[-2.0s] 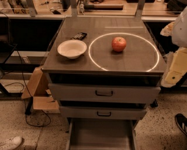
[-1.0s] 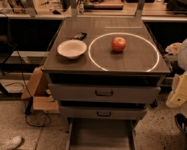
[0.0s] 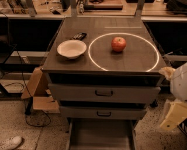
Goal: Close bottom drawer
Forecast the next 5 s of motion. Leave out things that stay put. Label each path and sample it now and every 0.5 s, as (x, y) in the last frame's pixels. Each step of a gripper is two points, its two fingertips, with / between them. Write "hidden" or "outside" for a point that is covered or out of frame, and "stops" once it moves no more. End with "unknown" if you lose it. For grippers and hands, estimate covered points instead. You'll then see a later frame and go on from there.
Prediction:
robot gripper with yellow fingers: (160, 71)/(159, 129) (151, 86)/(149, 139) (149, 91)/(147, 135) (146, 102)/(147, 122) (146, 110)/(146, 113) (139, 120)/(139, 123) (129, 132)/(129, 135) (127, 138)/(127, 141) (122, 144)/(122, 146) (118, 148)/(118, 149) outside

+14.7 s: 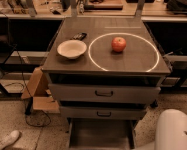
grey drawer with black handle: (101, 135) (102, 134) (102, 133) (102, 132) (101, 130) (102, 129) (102, 128) (102, 126) (102, 125) (102, 123) (102, 122)
robot gripper with yellow fingers: outside outside outside outside (93, 148)/(93, 149) (91, 145)/(91, 146) (90, 143)/(90, 144) (90, 141)/(90, 142) (90, 138)/(90, 140) (89, 133)/(89, 135) (88, 131)/(88, 132)

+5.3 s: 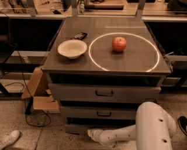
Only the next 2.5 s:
robot gripper with yellow fingers: (88, 131)/(88, 132) (88, 130)/(88, 132) (88, 128)/(88, 130) (87, 127)/(87, 129) (88, 127)/(88, 129) (94, 133)/(93, 135)

